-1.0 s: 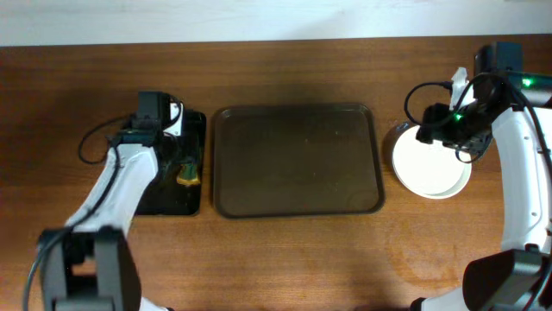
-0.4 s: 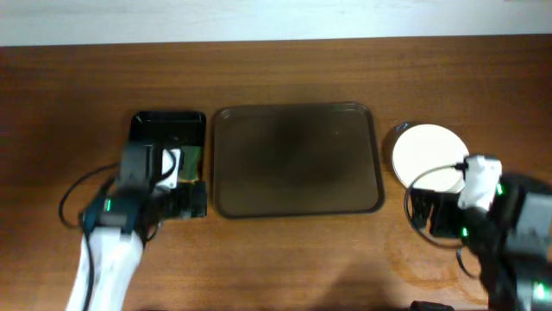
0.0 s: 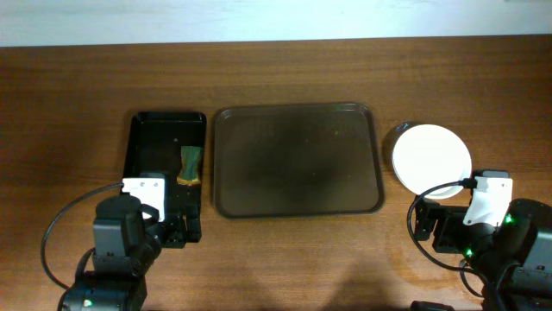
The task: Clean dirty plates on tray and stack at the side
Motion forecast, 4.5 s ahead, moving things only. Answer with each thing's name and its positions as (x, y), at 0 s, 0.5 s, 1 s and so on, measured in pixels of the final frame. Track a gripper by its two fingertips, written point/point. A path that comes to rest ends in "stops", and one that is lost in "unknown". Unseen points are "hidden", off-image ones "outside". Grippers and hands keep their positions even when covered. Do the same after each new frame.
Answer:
robot's right gripper: (416, 198)/(468, 201) (407, 194)/(461, 187) (383, 192)/(429, 184) (382, 195)/(427, 189) stops

